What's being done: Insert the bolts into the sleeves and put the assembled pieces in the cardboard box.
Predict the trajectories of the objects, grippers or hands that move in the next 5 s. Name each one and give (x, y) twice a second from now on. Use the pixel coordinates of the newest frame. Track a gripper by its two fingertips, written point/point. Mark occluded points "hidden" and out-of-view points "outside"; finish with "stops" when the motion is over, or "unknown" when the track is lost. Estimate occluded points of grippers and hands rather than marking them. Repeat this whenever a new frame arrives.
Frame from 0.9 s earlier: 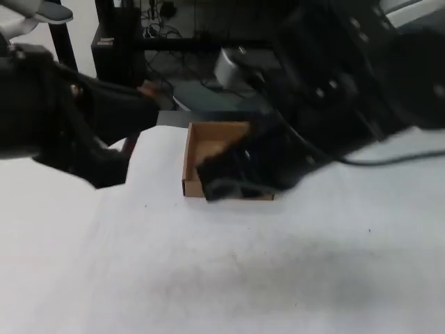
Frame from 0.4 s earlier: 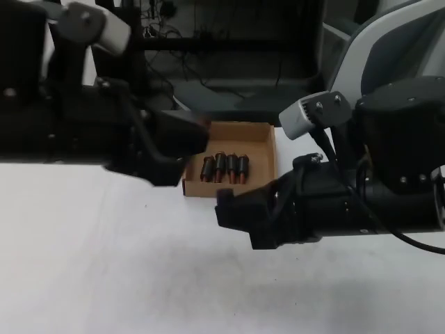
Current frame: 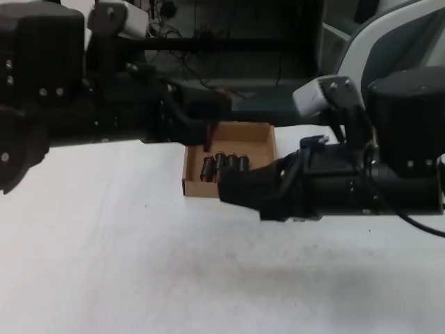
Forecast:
brown bolt: (215, 119) (200, 68) (204, 75) (219, 89) (221, 103) (222, 112) (224, 118) (226, 124) (226, 142) (233, 159) (240, 166)
black sleeve: (228, 182) (221, 168) (218, 165) (216, 166) (215, 160) (216, 156) (220, 150) (223, 142) (226, 142) (235, 149) (243, 157)
robot's left gripper: (217, 101)/(223, 104) (200, 54)/(205, 54) (206, 64)/(211, 64) (221, 79)/(225, 78) (223, 93)/(228, 93) (223, 101)/(228, 101) (224, 103)/(229, 104) (231, 111)/(237, 112) (225, 115)/(257, 115) (165, 77)/(196, 72) (58, 123)/(87, 131)
robot's right gripper: (226, 189)/(236, 184) (217, 175)/(226, 173) (213, 172)/(222, 170) (212, 174)/(221, 172) (210, 165)/(219, 163) (211, 162)/(221, 161) (219, 138)/(228, 137) (220, 143)/(229, 143) (222, 143)/(231, 143) (229, 167)/(238, 166) (238, 157)/(248, 161)

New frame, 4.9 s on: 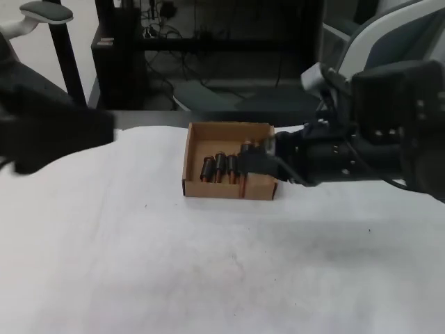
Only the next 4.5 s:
brown bolt: (244, 168) (226, 157) (225, 166) (222, 175) stops
black sleeve: (246, 159) (228, 149) (227, 159) (222, 171) stops
assembled bolt and sleeve: (207, 171) (207, 171) (207, 171) (199, 171) stops
assembled bolt and sleeve: (220, 168) (220, 168) (219, 168) (210, 168) stops
robot's left gripper: (77, 121)/(105, 126) (26, 146)/(58, 156) (26, 153)/(58, 164) (26, 153)/(58, 165) (26, 154)/(58, 166) outside/(1, 184) outside (23, 329)/outside outside outside
robot's right gripper: (242, 162)/(252, 165) (221, 148)/(231, 153) (223, 158)/(233, 162) (216, 154)/(240, 166) (223, 129)/(250, 138) (268, 114)/(301, 117) (394, 210)/(427, 210) outside outside outside

